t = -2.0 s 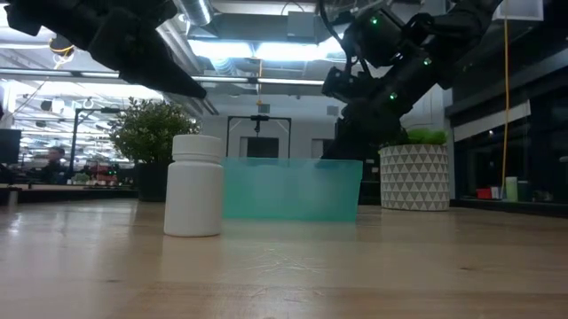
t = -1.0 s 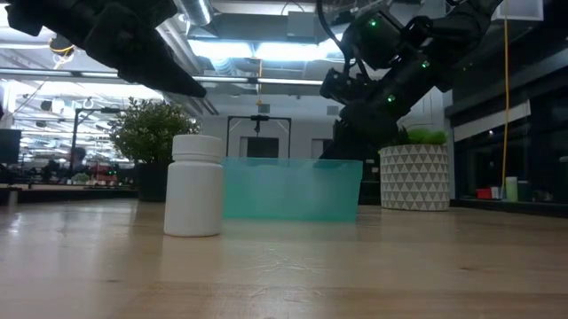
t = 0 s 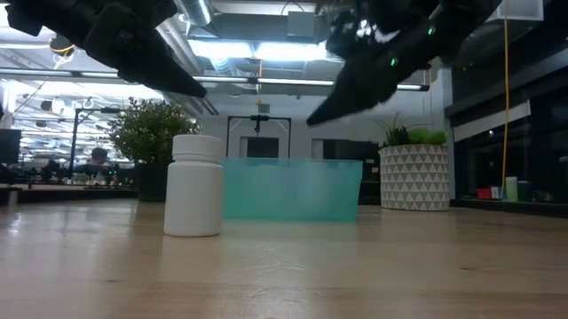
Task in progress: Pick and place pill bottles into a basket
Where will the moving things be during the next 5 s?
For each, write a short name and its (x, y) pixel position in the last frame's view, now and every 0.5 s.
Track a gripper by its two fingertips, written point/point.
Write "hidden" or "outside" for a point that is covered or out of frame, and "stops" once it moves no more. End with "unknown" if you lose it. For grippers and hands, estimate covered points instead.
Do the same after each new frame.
robot's left gripper: (205, 93)/(204, 93) (201, 91)/(196, 88) (177, 74)/(150, 63) (171, 52)/(146, 34) (187, 97)/(156, 83) (213, 119)/(184, 113) (218, 120)/(193, 116) (217, 123)/(185, 114) (217, 160)/(187, 156) (221, 160)/(190, 155) (214, 162)/(194, 161)
robot's right gripper: (306, 121)/(308, 122) (313, 86)/(312, 90) (300, 59)/(300, 59) (295, 46)/(295, 46) stops

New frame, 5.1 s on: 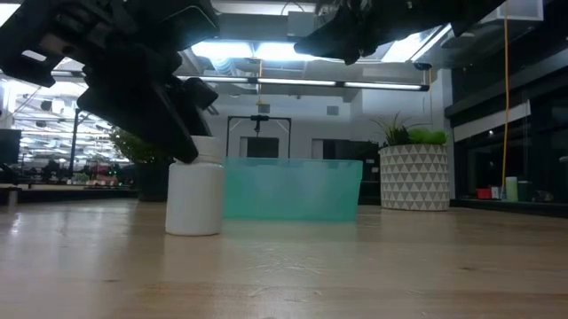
white pill bottle: (195, 186) (161, 152) (158, 72) (215, 82) (244, 113) (268, 142) (268, 162) (264, 179) (263, 185) stops
robot's left gripper: (212, 163)/(194, 162) (184, 132)/(162, 127) (173, 60)/(152, 49) (220, 68)/(211, 62) (262, 104)/(258, 101) (269, 123)/(266, 122) (272, 148)/(270, 147) (268, 171)/(266, 172) (268, 172)/(266, 174) (268, 173)/(266, 174) (270, 166)/(268, 167)
robot's right gripper: (296, 48)/(296, 48) (296, 48)/(296, 48) (297, 52)/(297, 53) (297, 57)/(297, 57) (307, 82)/(307, 82) (331, 83)/(331, 83) (343, 71)/(343, 71) stops

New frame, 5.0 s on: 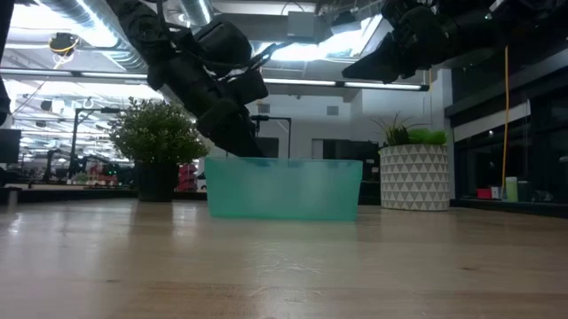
robot's left gripper: (270, 166)/(268, 167) (266, 105)/(260, 101) (215, 50)/(207, 44) (178, 72)/(178, 72) (166, 67)/(166, 67) (175, 50)/(174, 50) (159, 11)/(159, 11) outside outside outside outside
robot's right gripper: (344, 73)/(343, 73) (344, 74)/(344, 74) (348, 77)/(348, 77) (349, 80)/(349, 80) (358, 80)/(358, 80) (430, 61)/(430, 61) outside outside outside outside outside

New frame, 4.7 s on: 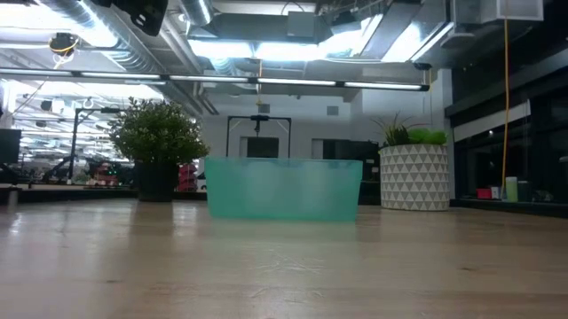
white pill bottle: hidden hidden hidden hidden hidden hidden hidden hidden hidden (377, 92) (333, 99)
robot's left gripper: outside outside outside outside outside outside outside (171, 2)/(171, 2) (172, 22)/(172, 22) stops
robot's right gripper: outside outside outside outside outside outside outside outside (480, 70)/(448, 83) (379, 56)/(363, 67) (333, 76)/(327, 82)

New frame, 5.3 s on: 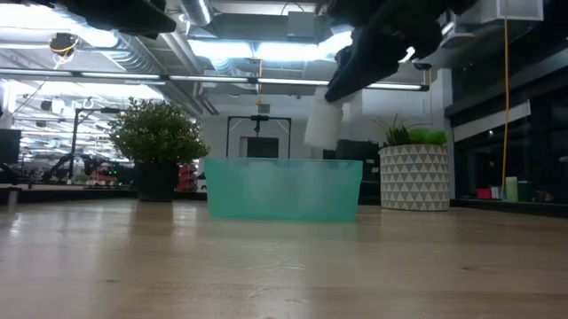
white pill bottle: (326, 118) (325, 138) (322, 158) (319, 167) (316, 172) (316, 181) (317, 187) stops
robot's left gripper: (173, 26)/(172, 26) (138, 47)/(137, 46) (129, 71)/(128, 71) (131, 70)/(130, 69) (130, 69)/(129, 69) (129, 71)/(128, 71) (129, 71)/(128, 71) (129, 71)/(128, 71) (129, 71)/(128, 71) (129, 71)/(128, 71) (134, 65)/(101, 52)
robot's right gripper: (326, 99)/(321, 102) (324, 116)/(319, 117) (319, 133)/(316, 133) (311, 147)/(310, 146) (310, 148)/(310, 148) (308, 159)/(309, 159) (309, 168)/(310, 167) (314, 171)/(313, 170) (309, 124)/(309, 129) (327, 73)/(327, 76) (329, 94)/(329, 94)

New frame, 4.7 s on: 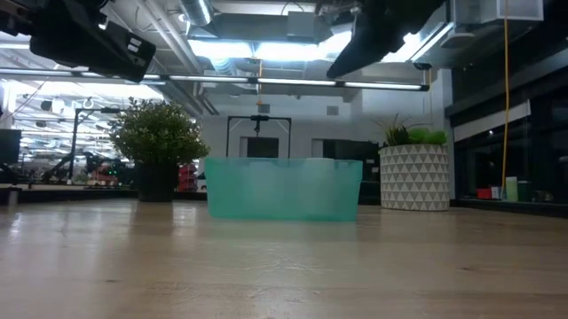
robot's left gripper: (133, 71)/(124, 67) (125, 57)/(68, 34) (99, 59)/(14, 22) (55, 31)/outside (5, 81)/outside (15, 118)/outside (8, 149)/outside (8, 148)/outside outside outside outside
robot's right gripper: (330, 75)/(330, 75) (331, 90)/(331, 90) (339, 96)/(339, 96) (341, 95)/(341, 95) (336, 85)/(336, 85) stops

